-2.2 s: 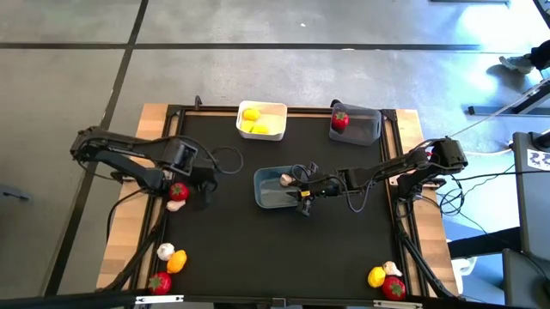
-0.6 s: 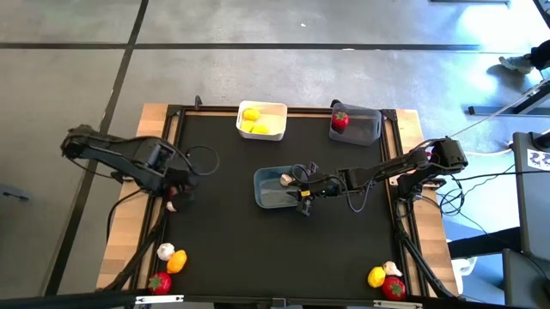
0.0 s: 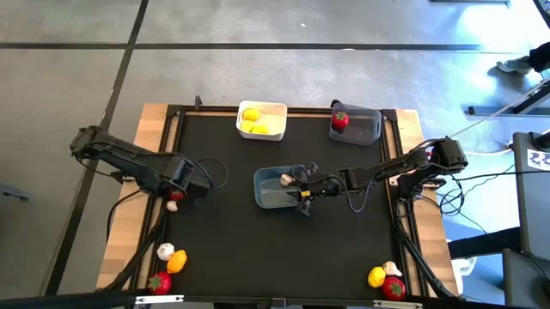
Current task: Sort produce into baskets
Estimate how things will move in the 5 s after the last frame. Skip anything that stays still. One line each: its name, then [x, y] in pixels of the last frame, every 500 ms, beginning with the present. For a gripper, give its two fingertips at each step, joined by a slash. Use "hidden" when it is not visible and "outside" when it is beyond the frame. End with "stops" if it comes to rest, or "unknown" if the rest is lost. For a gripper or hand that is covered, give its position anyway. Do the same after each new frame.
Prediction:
red tomato: [178, 192] [178, 192] [178, 192] hidden hidden hidden [233, 186] [261, 181] [289, 184] [320, 189] [334, 194]
left gripper: [179, 204]/[180, 182] [177, 204]/[179, 182] [176, 201]/[179, 185] [185, 200]/[188, 184] [193, 199]/[196, 183] [202, 198]/[205, 183] [232, 195]/[236, 179] [260, 190]/[265, 173] [290, 192]/[293, 175] [321, 197]/[324, 180] [334, 203]/[337, 186]
right gripper: [286, 193]/[290, 178] [286, 193]/[290, 178] [286, 193]/[290, 178] [288, 192]/[292, 178] [290, 191]/[294, 178] [291, 191]/[296, 179] [309, 190]/[312, 179] [331, 202]/[333, 191] [339, 203]/[341, 193] [339, 210]/[343, 200] [347, 221]/[350, 211]

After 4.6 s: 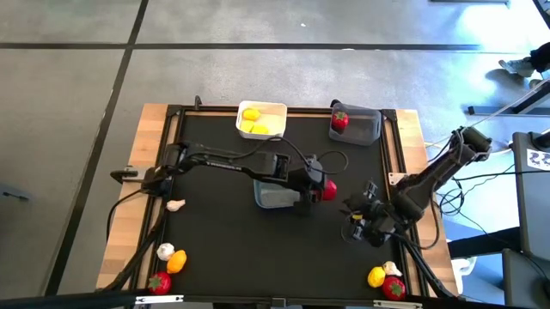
red tomato: [327, 190] [336, 196] [334, 193] [334, 193] [333, 193] [332, 194] [330, 196] stops
left gripper: [327, 198]/[330, 181] [336, 204]/[339, 187] [334, 202]/[337, 185] [334, 202]/[337, 185] [333, 202]/[336, 185] [333, 203]/[336, 185] [333, 205]/[335, 185] [332, 208]/[335, 183] [312, 203]/[315, 180] [293, 207]/[297, 185] [284, 213]/[285, 196]
right gripper: [339, 211]/[343, 202] [349, 223]/[352, 214] [345, 213]/[348, 203] [340, 198]/[345, 187] [340, 200]/[346, 189] [338, 200]/[344, 187] [335, 199]/[342, 185] [333, 202]/[341, 186] [333, 204]/[339, 189] [332, 202]/[338, 185] [325, 201]/[333, 182]

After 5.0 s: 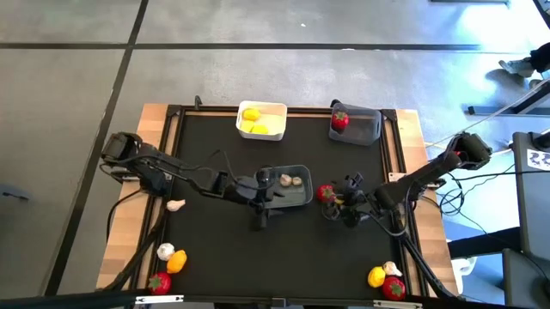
red tomato: [327, 194] [327, 194] [327, 192] [329, 194] [337, 168] [344, 142] hidden hidden hidden [344, 134] hidden
right gripper: [325, 201]/[333, 182] [321, 203]/[327, 184] [321, 201]/[326, 184] [325, 202]/[329, 185] [332, 176]/[336, 160] [340, 149]/[342, 134] [341, 142]/[343, 127] [340, 140]/[343, 125] [339, 140]/[342, 124] [337, 142]/[340, 122] [323, 144]/[328, 122]

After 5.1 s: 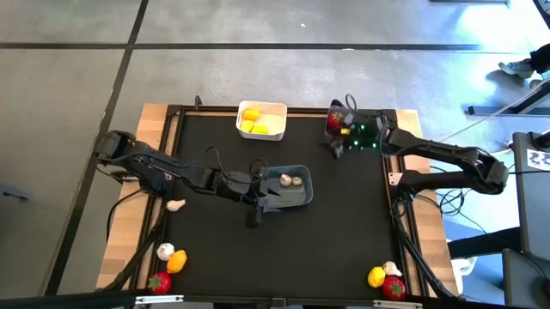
small pointed garlic bulb: [175, 205] [175, 205] [175, 205] [175, 205] [175, 205] [175, 205] [175, 205] [174, 208] [180, 208] [201, 205] [229, 199]
left gripper: [281, 211]/[281, 195] [246, 209]/[248, 191] [211, 207]/[215, 188] [187, 208]/[191, 190] [180, 210]/[182, 193] [176, 213]/[178, 197] [175, 213]/[177, 199] [176, 212]/[177, 203] [182, 213]/[183, 203] [202, 209]/[204, 200] [229, 203]/[232, 194]
right gripper: [320, 144]/[326, 123] [316, 168]/[321, 147] [313, 192]/[316, 171] [309, 197]/[315, 177] stops

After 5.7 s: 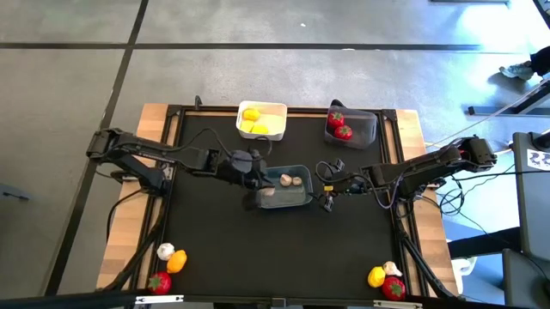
left gripper: [266, 195]/[271, 185] [268, 194]/[272, 184] [270, 192]/[274, 182] [271, 192]/[274, 180] [269, 194]/[273, 178] [252, 203]/[255, 185] [229, 217]/[235, 199] [232, 215]/[237, 197] [212, 224]/[220, 207] [191, 237]/[203, 223] [169, 250]/[186, 242]

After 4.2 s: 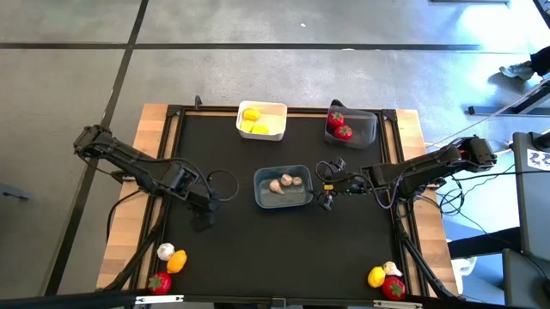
large white garlic bulb: [166, 251] [166, 251] hidden hidden hidden hidden hidden hidden [213, 229] [245, 205] [263, 188]
left gripper: [205, 227]/[213, 210] [182, 243]/[197, 232] [161, 254]/[179, 248] [158, 257]/[177, 252] [157, 257]/[176, 253] [159, 258]/[176, 252] [169, 255]/[183, 247] [185, 248]/[197, 239] [209, 235]/[218, 223] [243, 211]/[247, 198] [261, 195]/[265, 181]

